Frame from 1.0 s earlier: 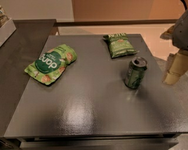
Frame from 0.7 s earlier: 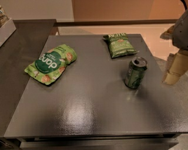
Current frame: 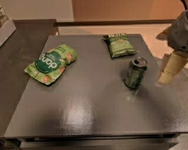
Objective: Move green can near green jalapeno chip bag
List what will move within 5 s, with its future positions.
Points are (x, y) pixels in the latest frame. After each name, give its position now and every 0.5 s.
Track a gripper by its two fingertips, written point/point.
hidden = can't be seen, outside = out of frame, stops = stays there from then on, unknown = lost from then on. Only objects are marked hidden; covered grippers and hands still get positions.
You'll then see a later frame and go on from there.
green soda can: (136, 73) (136, 73) (136, 73) (136, 73) (135, 73) (136, 67) (136, 62) (136, 57) (136, 53) (135, 52) (135, 52)
robot gripper: (159, 84)/(157, 37) (150, 83)/(151, 40) (143, 81)/(146, 43) (139, 81)/(144, 50) (135, 76)/(139, 59) (135, 70)/(139, 54) (134, 64)/(139, 50) (134, 58)/(139, 46) (134, 54)/(138, 42) (132, 53)/(137, 42) (131, 55)/(137, 41)

